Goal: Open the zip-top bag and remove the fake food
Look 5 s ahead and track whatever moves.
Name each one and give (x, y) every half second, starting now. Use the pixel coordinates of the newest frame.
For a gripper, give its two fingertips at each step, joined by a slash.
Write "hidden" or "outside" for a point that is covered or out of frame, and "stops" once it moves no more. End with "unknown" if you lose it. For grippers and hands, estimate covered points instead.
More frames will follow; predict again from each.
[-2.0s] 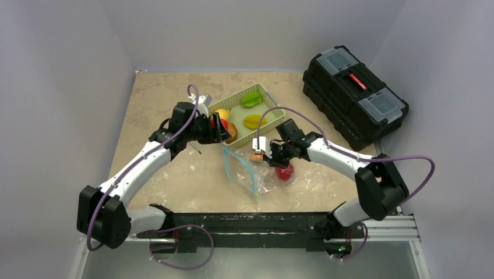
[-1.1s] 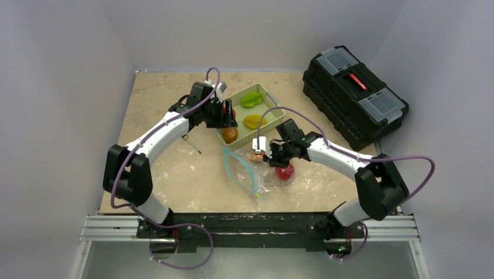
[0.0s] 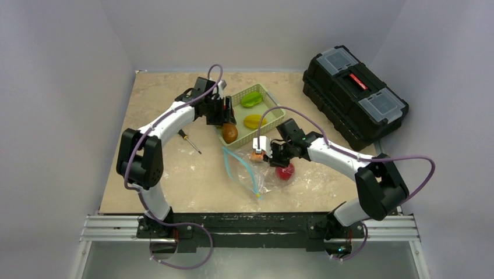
robot's left gripper: (223, 124)/(235, 123) (222, 121)/(236, 120) (219, 118)/(236, 117) (211, 114)/(230, 114) (203, 125)/(222, 124) (197, 136)/(216, 137) (199, 153)/(216, 154) (209, 169)/(225, 171) (210, 173)/(227, 175) stops

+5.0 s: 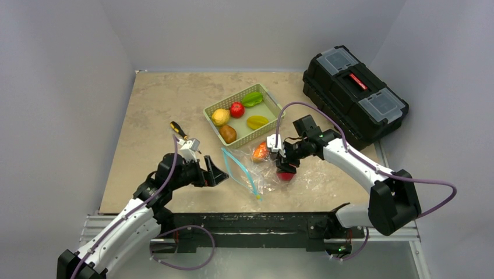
orange-red mango: (261, 152) (261, 152) (262, 151) (262, 151) (262, 151) (262, 151) (262, 152) (261, 152) (259, 151) (253, 155) (248, 159)
robot's left gripper: (212, 174)/(228, 175) (215, 177)/(230, 178) (218, 178)/(231, 180) (219, 179)/(232, 181) (223, 179)/(234, 181) (231, 177)/(238, 179) (233, 167)/(239, 171) (232, 163)/(240, 170) (238, 165)/(247, 173) (238, 160)/(248, 169) (235, 162)/(245, 172)
robot's right gripper: (277, 171)/(276, 159) (277, 172)/(276, 160) (278, 172)/(276, 160) (281, 172)/(279, 160) (282, 167)/(279, 154) (274, 156)/(272, 144) (270, 154)/(268, 143) (266, 148)/(264, 136) (266, 152)/(264, 143) (263, 160)/(259, 148) (257, 161)/(254, 154)

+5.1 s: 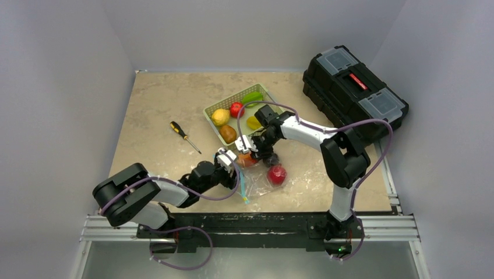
orange-red mango: (248, 160) (246, 163) (248, 167) (251, 171) (253, 174) (255, 173) (256, 171) (256, 170) (256, 171) (251, 173) (248, 172)
dark red apple: (276, 175) (278, 179) (280, 181) (283, 183) (286, 185) (286, 187) (286, 189) (286, 189) (283, 189) (278, 191) (278, 190)
dark plum: (272, 160) (272, 163) (274, 165) (277, 167) (279, 169) (280, 170) (281, 171) (281, 172) (280, 172) (276, 174) (276, 173)
clear zip-top bag: (259, 176) (259, 179) (261, 182) (263, 184) (265, 187) (266, 187) (266, 187) (266, 187) (265, 186) (259, 186) (258, 183)
robot's left gripper: (233, 163)/(243, 173) (234, 165)/(243, 176) (234, 164)/(243, 175) (230, 164)/(242, 177) (237, 171)/(246, 187) (241, 172)/(248, 184) (240, 170)/(248, 184) (244, 171)/(249, 183) (245, 168)/(251, 181) (246, 168)/(252, 181) (243, 167)/(248, 177)
robot's right gripper: (256, 160)/(253, 155) (260, 168)/(252, 156) (248, 170)/(244, 155) (249, 169)/(246, 160) (257, 178)/(251, 170) (256, 180)/(251, 171) (262, 170)/(256, 156) (268, 170)/(264, 160) (264, 168)/(262, 165) (258, 172)/(257, 171) (259, 167)/(259, 166)

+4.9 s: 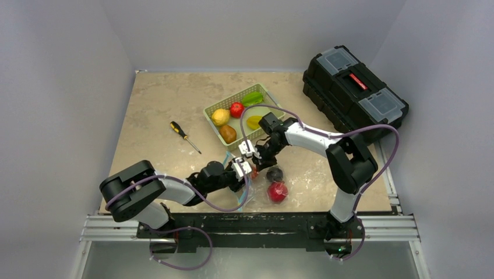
orange-red mango: (249, 173) (244, 172) (233, 170) (226, 164) (222, 149) (220, 134) (227, 123) (232, 119) (241, 124) stops
dark red apple: (277, 192) (281, 185) (282, 181) stops
dark plum: (275, 175) (278, 167) stops
clear zip-top bag: (258, 185) (260, 177) (259, 172) stops
robot's left gripper: (246, 168)/(251, 178) (240, 167)/(246, 177) (232, 168)/(240, 177) (221, 163)/(230, 168) (215, 153)/(224, 156) (214, 136)/(224, 137) (221, 126)/(231, 127) (226, 120)/(236, 121) (218, 116)/(238, 118) (201, 107)/(223, 110) (195, 129)/(216, 134)
robot's right gripper: (257, 171)/(257, 170) (263, 160)/(263, 159) (268, 155)/(267, 153) (268, 155)/(267, 153) (268, 154)/(267, 153) (268, 154)/(267, 153) (268, 155)/(267, 153) (268, 155)/(267, 153) (268, 155)/(267, 153) (268, 155)/(267, 152) (268, 159)/(266, 144)

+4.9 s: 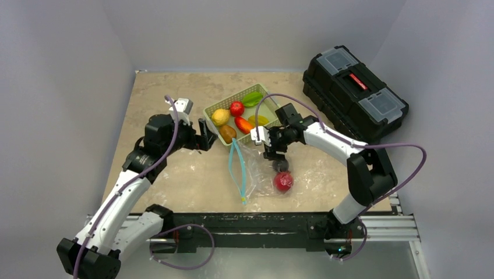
robot's left gripper: (196, 131)/(217, 135) (193, 145)/(213, 153) (192, 150)/(212, 158) (192, 151)/(212, 158) (192, 151)/(212, 159) (192, 151)/(212, 159) (193, 151)/(212, 159) (206, 163)/(221, 168) (220, 167)/(229, 170) (229, 165)/(236, 167) (236, 170)/(241, 171)
robot's right gripper: (269, 159)/(266, 143) (272, 158)/(269, 136) (271, 163)/(267, 139) (270, 166)/(266, 142) (271, 166)/(266, 143) (270, 167)/(265, 143) (270, 167)/(265, 143) (272, 171)/(266, 147) (281, 163)/(278, 145) (285, 165)/(283, 154) (283, 164)/(282, 159)

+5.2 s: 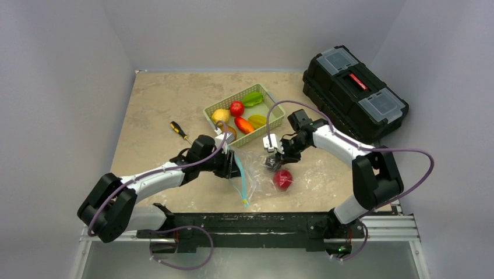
dark red apple: (283, 180) (279, 178) (279, 177) (277, 177) (277, 176) (277, 176) (277, 175) (275, 175) (272, 177) stops
dark plum: (272, 163) (269, 163) (267, 162) (266, 161) (266, 161) (266, 161) (265, 160) (259, 160) stops
robot's right gripper: (281, 163)/(281, 160) (278, 162)/(277, 160) (276, 161)/(276, 159) (275, 160)/(275, 158) (274, 160)/(274, 157) (274, 159)/(274, 155) (273, 158)/(273, 156) (267, 161)/(267, 158) (265, 162)/(265, 157) (264, 164)/(262, 149) (265, 164)/(262, 153)

